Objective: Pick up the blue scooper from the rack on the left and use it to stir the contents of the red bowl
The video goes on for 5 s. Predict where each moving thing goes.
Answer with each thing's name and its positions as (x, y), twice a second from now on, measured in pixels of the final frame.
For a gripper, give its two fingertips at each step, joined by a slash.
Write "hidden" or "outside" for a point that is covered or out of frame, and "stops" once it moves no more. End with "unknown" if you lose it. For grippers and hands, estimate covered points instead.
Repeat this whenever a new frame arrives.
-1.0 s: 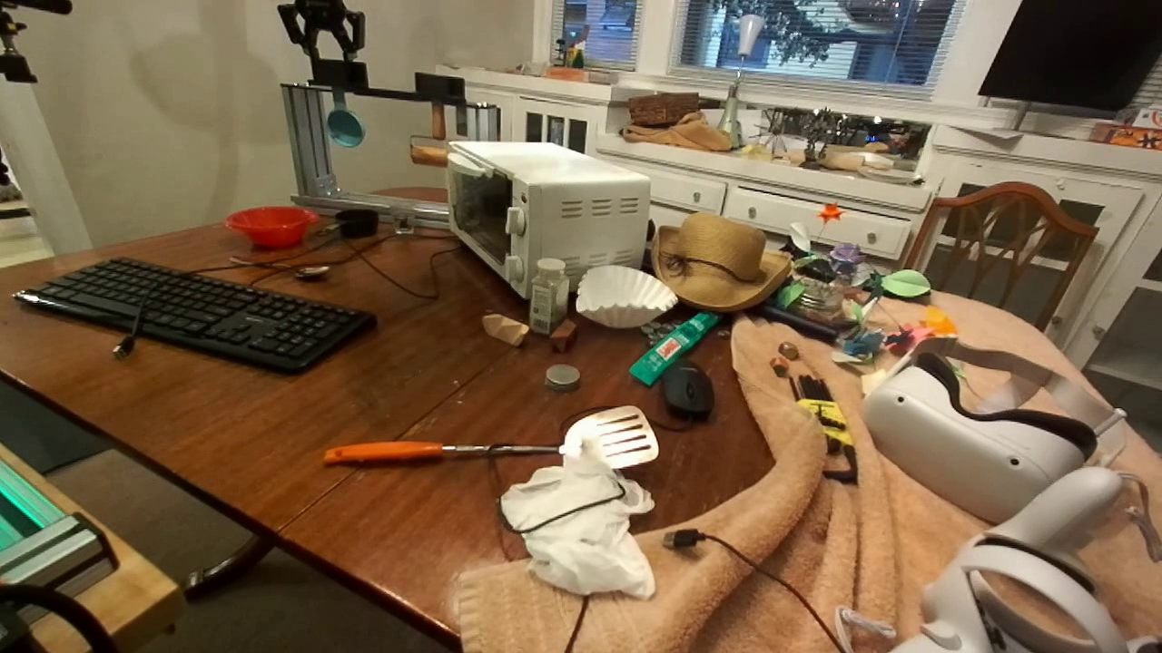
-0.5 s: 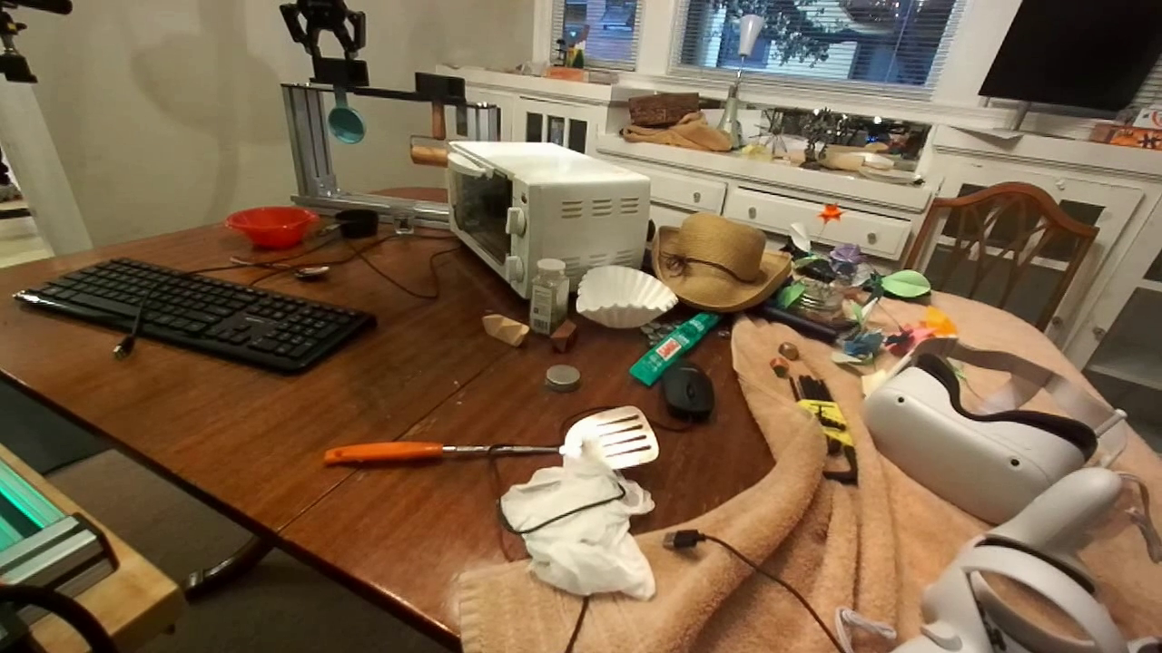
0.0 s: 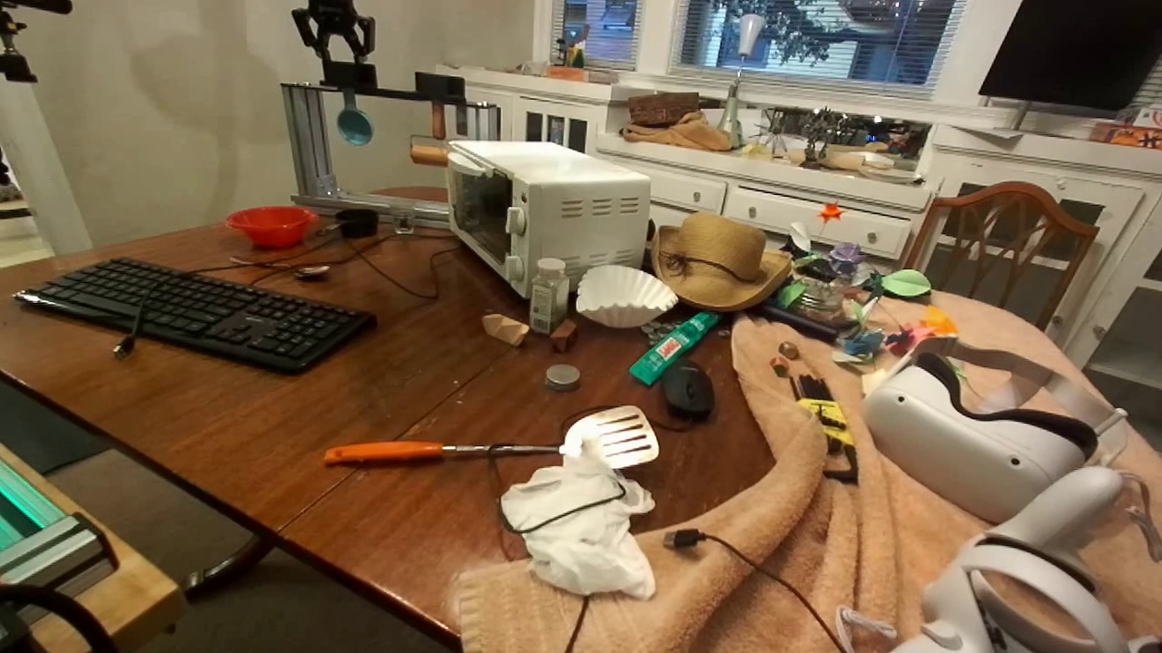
gripper: (361, 76)/(333, 73) (362, 79)/(335, 76) (360, 79)/(333, 75) (364, 79)/(336, 75) (365, 79)/(338, 76) (365, 80)/(337, 76) (364, 80)/(336, 76) (365, 80)/(337, 76) (367, 84)/(323, 78) (363, 66)/(318, 61) (372, 30)/(327, 30)

